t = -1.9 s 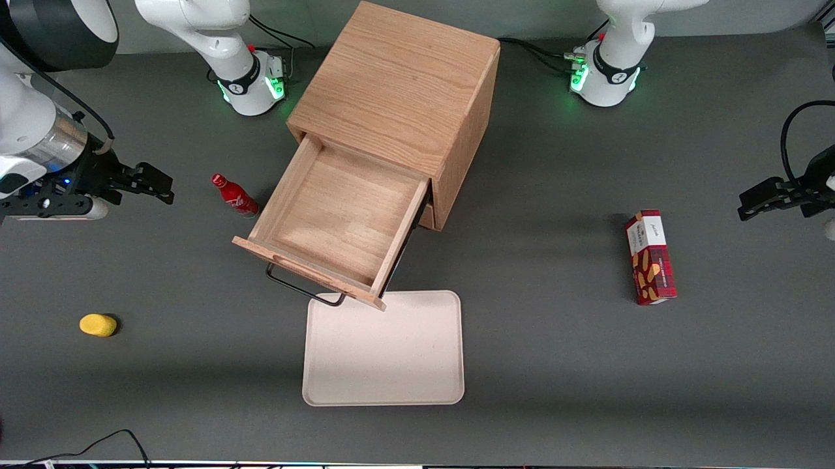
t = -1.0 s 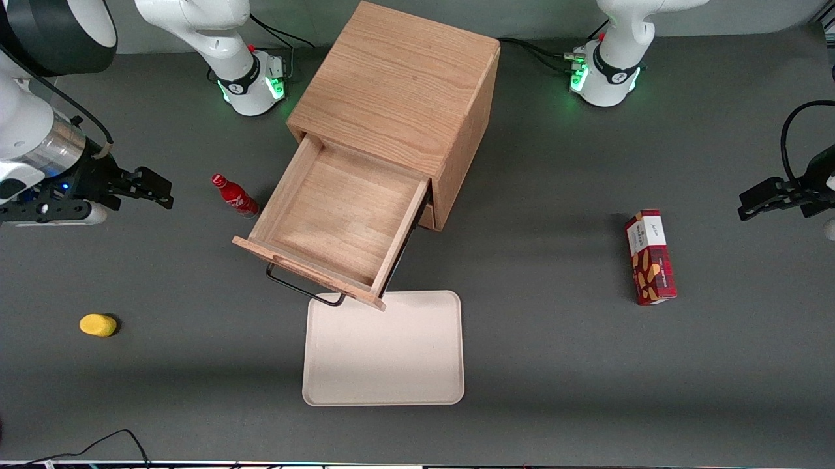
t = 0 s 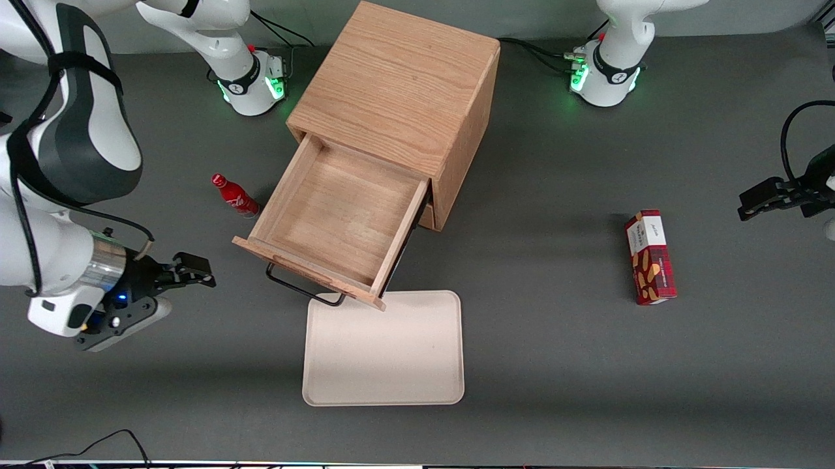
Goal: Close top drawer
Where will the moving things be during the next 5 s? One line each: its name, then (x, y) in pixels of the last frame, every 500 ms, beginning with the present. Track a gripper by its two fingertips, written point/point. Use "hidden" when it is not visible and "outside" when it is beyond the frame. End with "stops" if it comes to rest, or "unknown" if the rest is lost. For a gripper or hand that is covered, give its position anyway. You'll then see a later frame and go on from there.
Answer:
wooden top drawer: (338, 219) (338, 219) (338, 219) (338, 219) (338, 219) (338, 219) (338, 219) (342, 211) (347, 203) (355, 189) (363, 173)
gripper: (169, 306)/(212, 283) (211, 320)/(246, 289) (246, 319)/(274, 283) (260, 317)/(286, 282) (276, 317)/(300, 282) (279, 321)/(302, 286) (282, 321)/(305, 287) (285, 315)/(307, 280) (292, 302)/(315, 267) (307, 283)/(328, 246) (322, 264)/(341, 228)

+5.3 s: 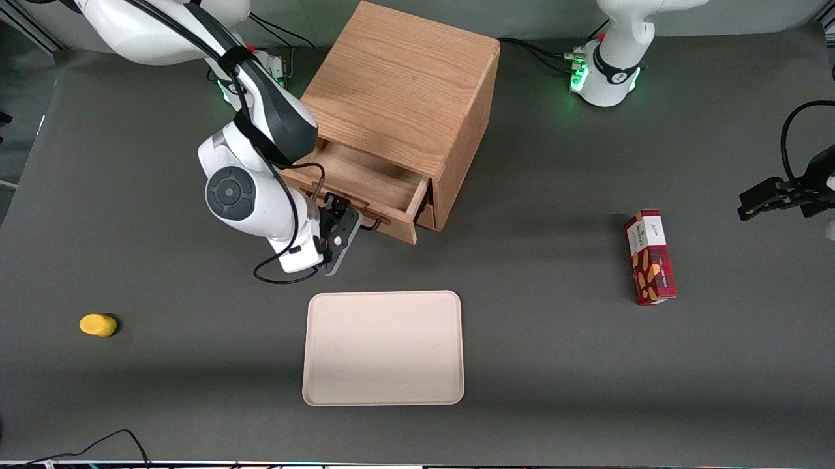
wooden top drawer: (369, 162) (376, 147) (382, 138) (385, 131) stops
gripper: (329, 254)/(348, 218) (339, 238)/(357, 202) (347, 228)/(365, 192) (352, 224)/(369, 187) (355, 220)/(371, 183) (356, 218)/(372, 181) (356, 214)/(373, 177) (349, 210)/(367, 172) (298, 222)/(324, 185) (181, 219)/(223, 196) (97, 211)/(144, 202)

